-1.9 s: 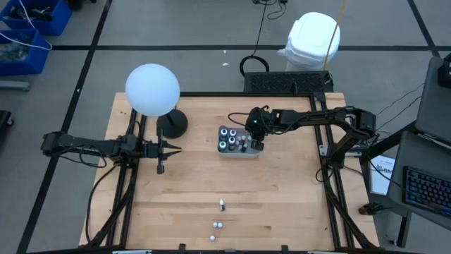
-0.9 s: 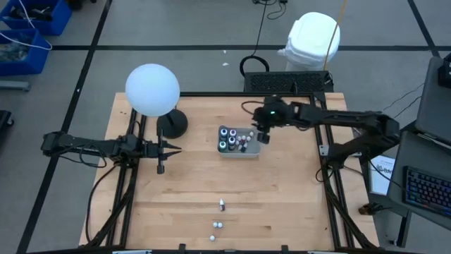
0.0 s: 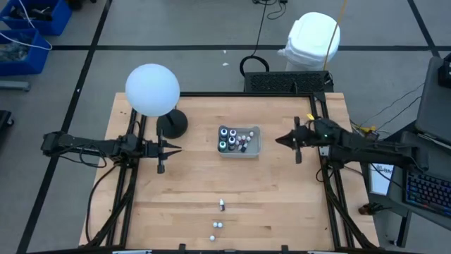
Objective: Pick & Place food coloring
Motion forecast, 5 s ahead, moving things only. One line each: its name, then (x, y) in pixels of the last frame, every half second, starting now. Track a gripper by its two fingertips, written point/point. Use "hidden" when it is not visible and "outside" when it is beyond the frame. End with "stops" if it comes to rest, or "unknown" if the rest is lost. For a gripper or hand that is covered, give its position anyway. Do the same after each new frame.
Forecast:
robot's left gripper: (183, 148)/(183, 151) (182, 147)/(182, 149) (182, 148)/(183, 150) (183, 149)/(183, 151) (183, 150)/(183, 152) (203, 170)/(203, 173) (216, 206)/(215, 208) (219, 224)/(219, 227) (221, 240)/(220, 243) (217, 241)/(215, 247) (218, 236)/(213, 248)

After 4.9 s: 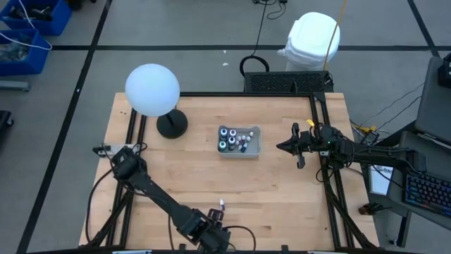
robot's left gripper: (219, 235)/(214, 248) (216, 237)/(213, 247) (216, 236)/(212, 246) (217, 236)/(213, 245) (216, 238)/(212, 248) (215, 237)/(212, 246) (213, 233)/(210, 242) (213, 234)/(210, 243) (213, 237)/(212, 242) (214, 238)/(212, 242) (210, 213)/(209, 218)

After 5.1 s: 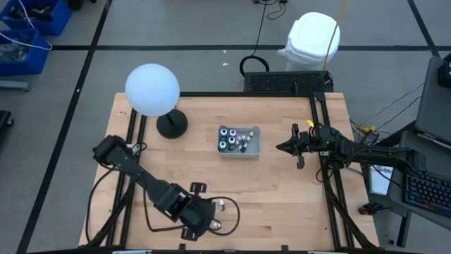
robot's left gripper: (207, 211)/(206, 215) (201, 205)/(200, 210) (204, 193)/(204, 198) (213, 173)/(213, 177) (219, 152)/(219, 156) (217, 135)/(217, 138) (230, 136)/(230, 140) (241, 135)/(241, 139) (252, 135)/(251, 138) (249, 138)/(248, 141) (249, 143)/(248, 146)

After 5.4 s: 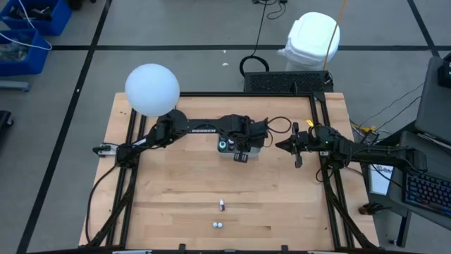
robot's left gripper: (248, 142)/(248, 146) (250, 142)/(249, 146) (248, 145)/(247, 148) (247, 146)/(246, 149) (247, 147)/(246, 152) (247, 146)/(246, 151) (250, 141)/(249, 146) (248, 144)/(248, 144) (247, 142)/(247, 142) (240, 131)/(240, 131) (215, 129)/(215, 129)

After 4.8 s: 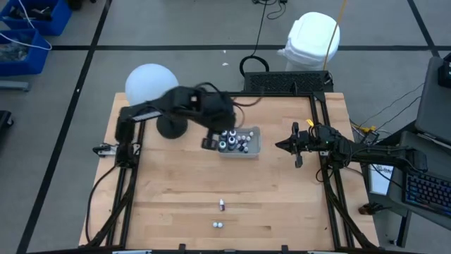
robot's left gripper: (228, 128)/(228, 128) (205, 127)/(205, 127) (176, 113)/(176, 113) (177, 133)/(177, 133) (179, 153)/(179, 153) (175, 157)/(175, 157) (184, 155)/(184, 155) (185, 158)/(185, 158) stops

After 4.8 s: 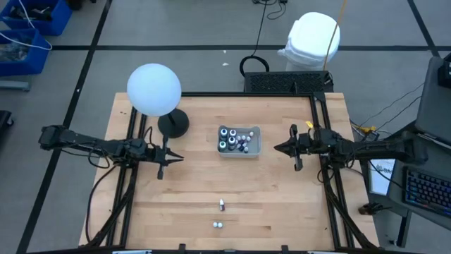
robot's right gripper: (275, 146)/(275, 146) (263, 169)/(263, 169) (246, 173)/(246, 173) (234, 185)/(234, 185) (221, 204)/(221, 204) (216, 213)/(216, 213) (217, 225)/(217, 225) (215, 224)/(215, 223) (218, 228)/(218, 227) (218, 230)/(217, 224) (216, 228)/(217, 217)

